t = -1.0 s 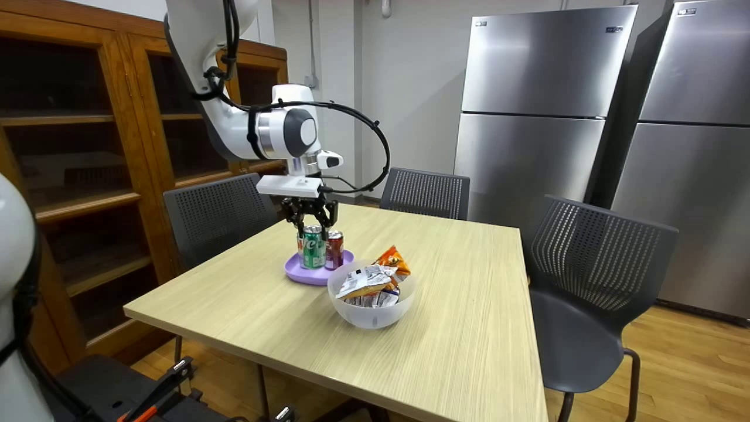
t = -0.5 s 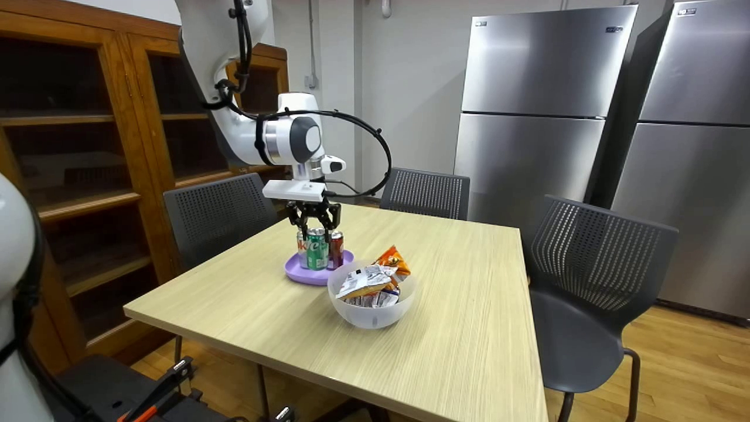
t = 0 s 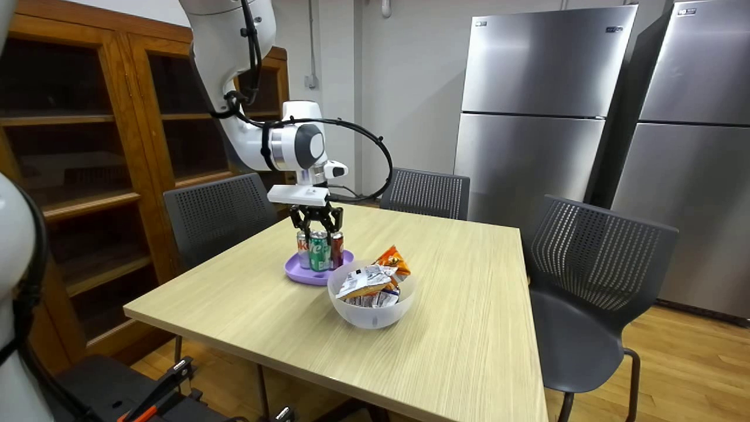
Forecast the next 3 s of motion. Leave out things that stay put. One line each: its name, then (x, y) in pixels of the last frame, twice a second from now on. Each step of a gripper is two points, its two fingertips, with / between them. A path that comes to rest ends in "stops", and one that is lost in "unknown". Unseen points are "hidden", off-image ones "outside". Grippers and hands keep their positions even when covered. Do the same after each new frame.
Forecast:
gripper: (330, 243)/(310, 242) (329, 245)/(309, 243) (328, 248)/(308, 246) (334, 244)/(306, 242) (338, 235)/(308, 233) (343, 217)/(314, 215) (343, 219)/(313, 217)

